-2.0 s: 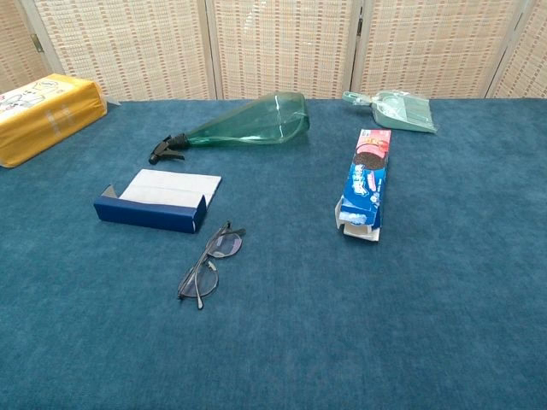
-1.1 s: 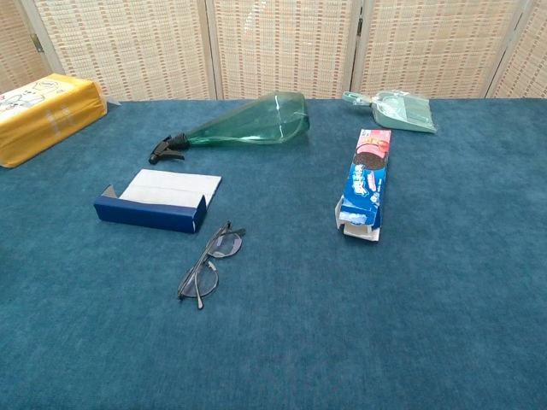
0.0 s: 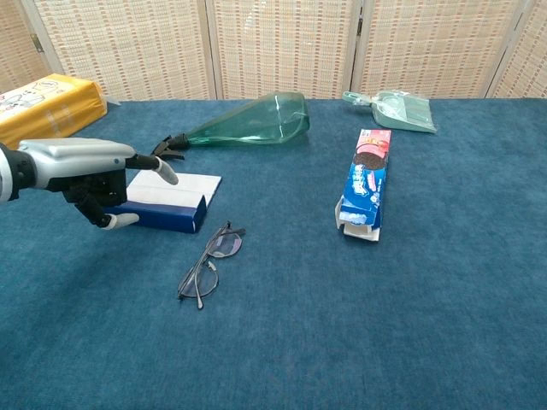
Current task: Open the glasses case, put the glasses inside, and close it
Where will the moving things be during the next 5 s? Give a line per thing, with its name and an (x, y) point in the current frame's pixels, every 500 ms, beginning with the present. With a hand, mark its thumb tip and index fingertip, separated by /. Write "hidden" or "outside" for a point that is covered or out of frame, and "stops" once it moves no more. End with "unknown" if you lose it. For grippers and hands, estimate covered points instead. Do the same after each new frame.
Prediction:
blue glasses case: (159, 202) (159, 202) (155, 208) (89, 220) (85, 220) (85, 220) (115, 227) (129, 235) (129, 235) (129, 235) (124, 230)
robot hand: (137, 218)/(176, 182) (148, 237)/(184, 207) (114, 235)/(142, 212) (34, 231)/(62, 217) (13, 199)/(42, 177) (6, 220)/(32, 202) (81, 208)/(102, 186) (107, 191)/(135, 170) (56, 229)/(97, 205) (46, 256)/(88, 232) (49, 244)/(85, 224)

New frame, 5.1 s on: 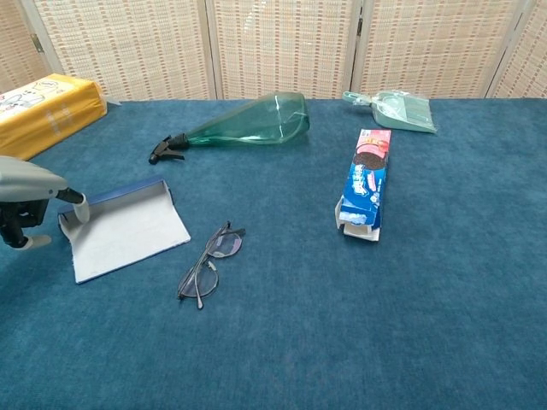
blue glasses case: (122, 229) (120, 215) stops
thin-framed glasses: (209, 263) (209, 263) (209, 263) (209, 263) (209, 263) (209, 263) (209, 262) (204, 258) (192, 255) (186, 255) (186, 254)
robot hand: (50, 239)/(85, 220) (67, 211)/(96, 193) (120, 202)/(147, 185) (172, 235)/(196, 219) (199, 248)/(222, 235) (204, 255)/(226, 245) (202, 258)/(222, 250) (193, 254)/(211, 247) (178, 253)/(197, 247) (174, 259)/(187, 249) (178, 256)/(185, 247)

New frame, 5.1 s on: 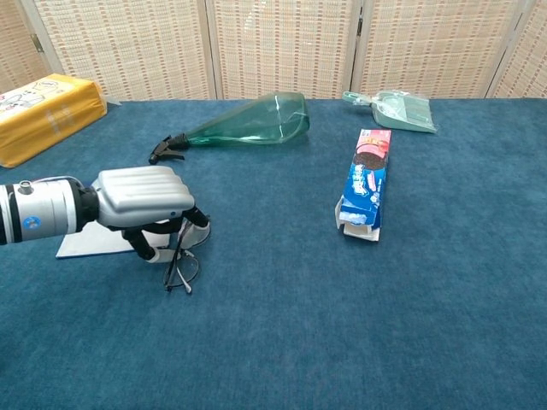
thin-framed glasses: (186, 254) (183, 251) (151, 230) (123, 214) (113, 206) (115, 209) (119, 212) stops
robot hand: (179, 255)/(185, 247) (184, 252)/(181, 244) (154, 230)/(151, 223) (130, 215)/(126, 206) (119, 207)/(116, 196) (117, 208)/(137, 171) (105, 224)/(144, 165) (91, 248)/(135, 186) (88, 268)/(135, 208) (89, 259)/(134, 200) (94, 240)/(134, 183)

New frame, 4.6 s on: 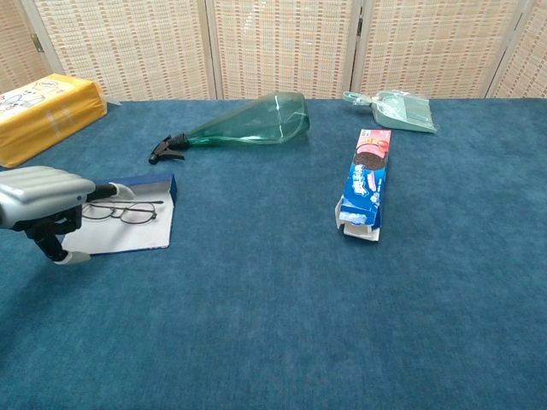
thin-framed glasses: (119, 212) (120, 211) (121, 211) (119, 205) (118, 199) (118, 197) stops
robot hand: (89, 257)/(133, 197) (95, 236)/(134, 179) (111, 218)/(142, 166) (117, 207)/(144, 156) (114, 200)/(137, 149) (105, 203)/(133, 149) (93, 229)/(128, 172) (88, 251)/(125, 193) (90, 257)/(126, 200) (93, 256)/(130, 199) (96, 248)/(131, 189)

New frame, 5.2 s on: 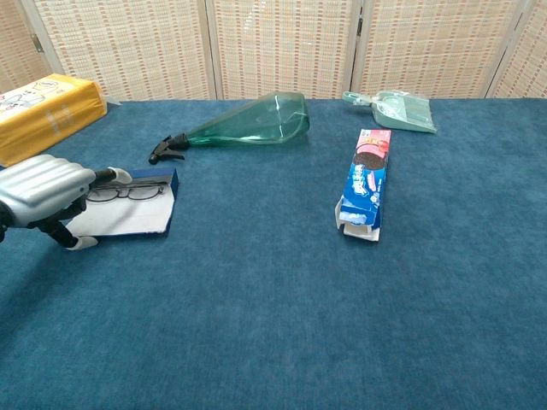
blue glasses case: (121, 203) (126, 192) (125, 193) (127, 186) (108, 207) (88, 217) (80, 207) stops
thin-framed glasses: (123, 192) (125, 190) (125, 190) (127, 186) (108, 210) (90, 218) hidden hidden hidden hidden hidden
robot hand: (97, 241)/(130, 182) (99, 211)/(119, 166) (109, 206)/(108, 190) (111, 208)/(104, 202) (82, 224)/(73, 217) (62, 226)/(54, 217) (63, 204)/(59, 193) (66, 187)/(73, 174) (67, 185)/(83, 163) (60, 198)/(86, 167) (71, 220)/(95, 186)

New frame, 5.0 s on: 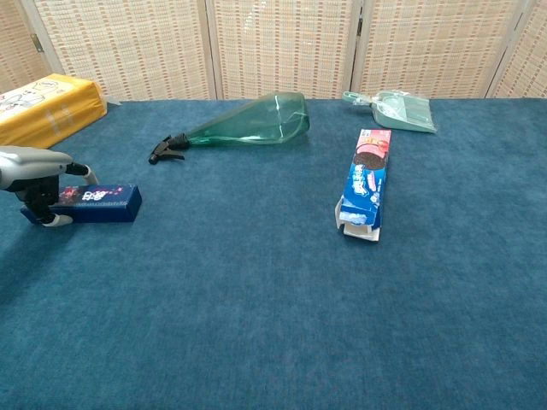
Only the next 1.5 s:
robot hand: (71, 220)/(95, 186) (75, 211)/(89, 173) (67, 193)/(88, 130) outside

